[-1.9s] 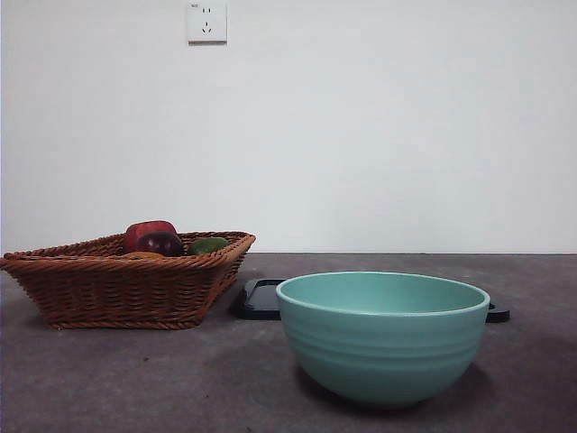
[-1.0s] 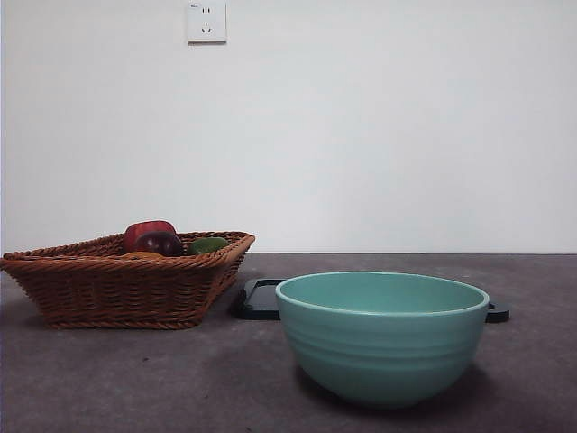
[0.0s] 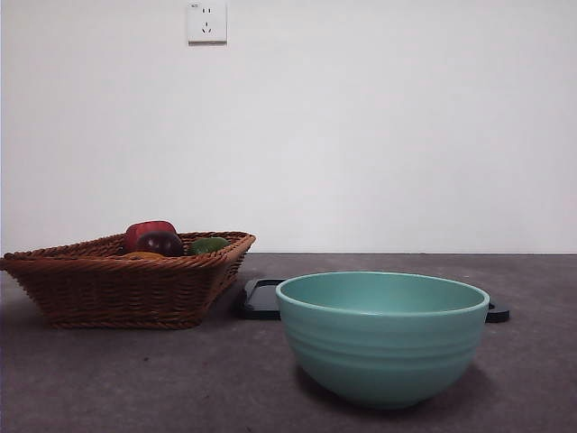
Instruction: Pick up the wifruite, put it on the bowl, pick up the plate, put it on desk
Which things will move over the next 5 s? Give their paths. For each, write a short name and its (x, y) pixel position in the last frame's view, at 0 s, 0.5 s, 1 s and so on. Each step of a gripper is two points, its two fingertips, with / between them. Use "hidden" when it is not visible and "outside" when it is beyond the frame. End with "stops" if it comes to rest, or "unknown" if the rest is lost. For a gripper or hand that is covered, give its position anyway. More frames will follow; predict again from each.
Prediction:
orange fruit: (141, 277) (141, 277) (141, 277) (141, 277) (141, 277) (141, 277) (141, 277) (141, 277) (139, 273) (129, 247) (171, 108)
left gripper: outside outside outside outside outside (0, 95)/(7, 19) (27, 105)/(98, 35) (78, 178)/(165, 154) (104, 269)/(179, 265) (103, 244)/(167, 251) (130, 100)/(218, 120)

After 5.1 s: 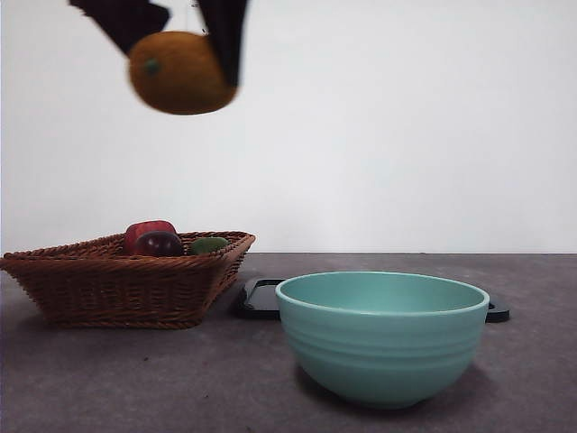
orange fruit: (183, 73) (355, 168) (379, 314) (380, 321) (380, 328) (382, 339) stops
left gripper: (137, 63)/(233, 87) (305, 169)/(418, 178) (339, 314)/(434, 326) (341, 321)/(432, 333) (341, 327)/(432, 339) (337, 258)/(470, 263) (160, 0)/(269, 8) outside outside outside outside

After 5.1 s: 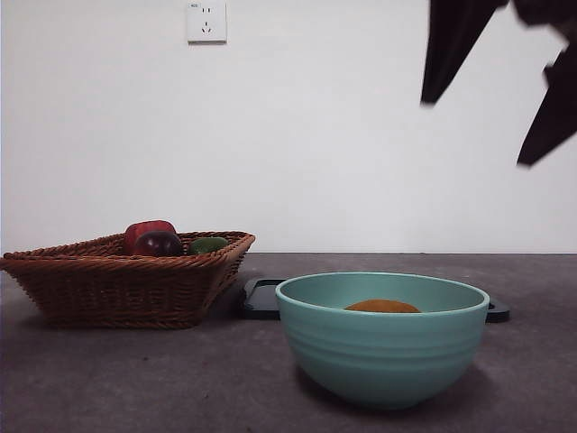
orange fruit: (382, 339) (382, 339) (384, 339) (382, 314) (367, 262) (360, 254) (362, 272) hidden hidden hidden hidden
teal bowl: (382, 337) (382, 337) (385, 337) (382, 314) (366, 262) (359, 253) (362, 271) stops
right gripper: (426, 104)/(522, 165) (436, 254)/(539, 275) (438, 317)/(511, 320) (439, 303)/(457, 302) (417, 249)/(425, 248) (400, 241)/(407, 241) (394, 235)/(417, 237) (377, 185)/(432, 192) outside outside outside

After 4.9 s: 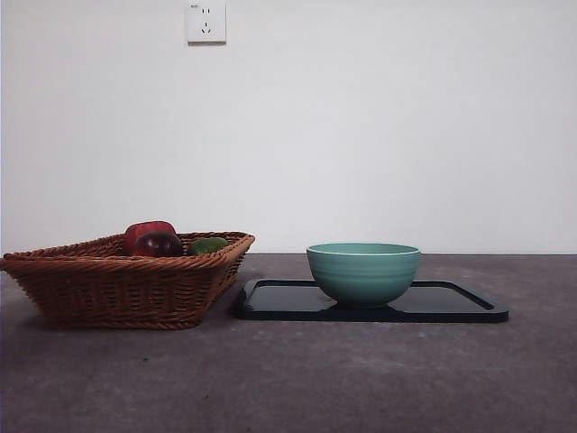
orange fruit: hidden hidden hidden hidden hidden (355, 272) hidden (359, 184) (354, 143) (271, 35) (137, 136)
left gripper: outside outside outside (316, 165)/(401, 151) (321, 202)/(401, 194) (327, 253)/(400, 252) (333, 273)/(386, 275) (334, 184)/(388, 186) (328, 143)/(385, 142) (241, 31)/(306, 34) (107, 130)/(176, 140)

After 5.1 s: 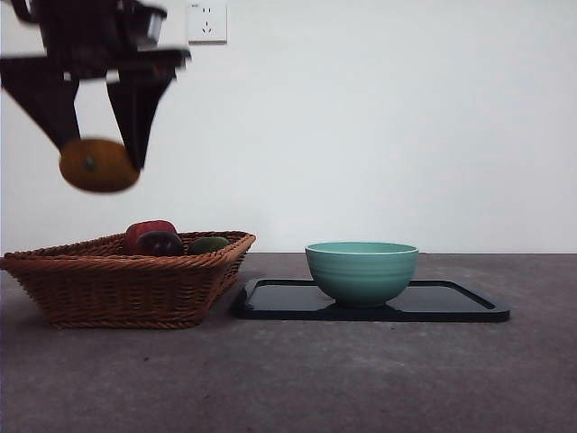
orange fruit: (99, 165) (136, 275) stops
teal bowl: (362, 273) (362, 273) (362, 273) (362, 273) (362, 273) (362, 273) (362, 273) (362, 273) (362, 273) (362, 273) (369, 254)
left gripper: (68, 158)/(139, 170) (109, 272)/(166, 273) (94, 257)/(175, 255) (0, 0)/(58, 7) outside outside outside outside outside outside outside
right gripper: outside outside outside outside outside outside outside (406, 113)/(499, 157) (353, 227)/(437, 247) (379, 254)/(443, 269) (411, 246)/(426, 253)

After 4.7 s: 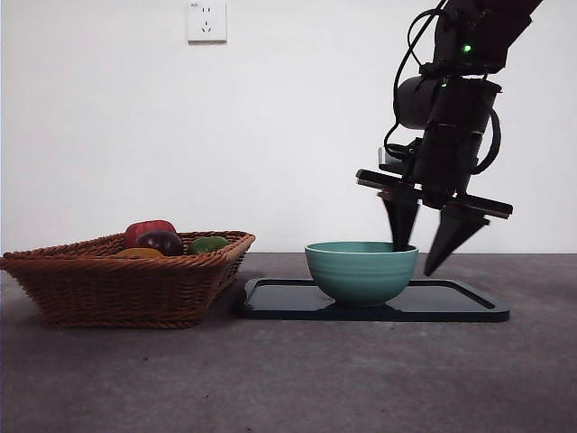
teal bowl: (362, 273) (375, 238) (386, 247) (378, 306) (371, 339) stops
right gripper: (401, 263)/(426, 275) (420, 232)/(427, 234) (437, 232)/(446, 233) (434, 290)/(444, 289) (416, 298)/(475, 296) outside outside outside outside outside outside

